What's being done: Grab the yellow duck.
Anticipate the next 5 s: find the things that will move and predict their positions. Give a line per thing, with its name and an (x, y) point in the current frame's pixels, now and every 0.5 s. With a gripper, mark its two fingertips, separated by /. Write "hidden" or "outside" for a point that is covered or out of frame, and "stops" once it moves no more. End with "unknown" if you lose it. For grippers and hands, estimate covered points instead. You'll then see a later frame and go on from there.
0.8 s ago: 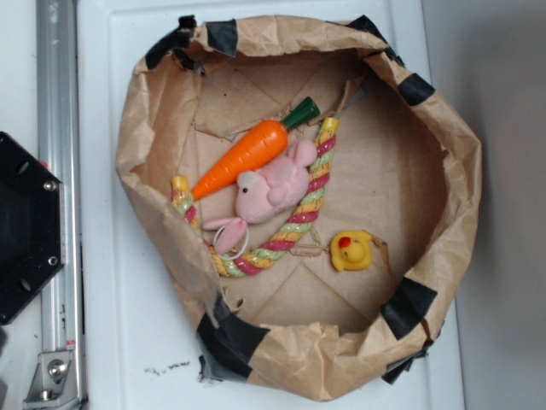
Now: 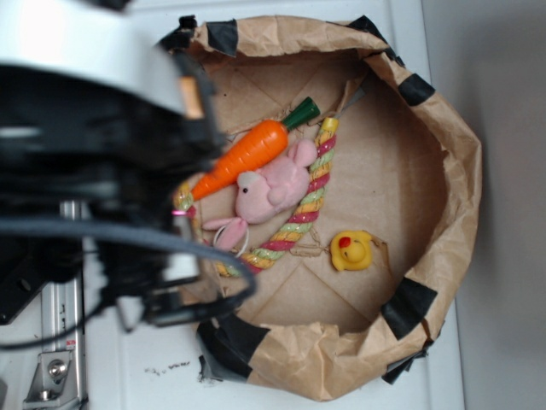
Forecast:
black robot gripper: (182, 256)/(193, 115) (254, 235)/(269, 115) (307, 222)/(324, 121) (332, 223)/(346, 137) (343, 234)/(354, 158) (345, 251)/(355, 179) (349, 263)/(359, 196) (352, 269)/(363, 204) (354, 266)/(365, 206) (343, 272)/(367, 217) (333, 286)/(353, 232)

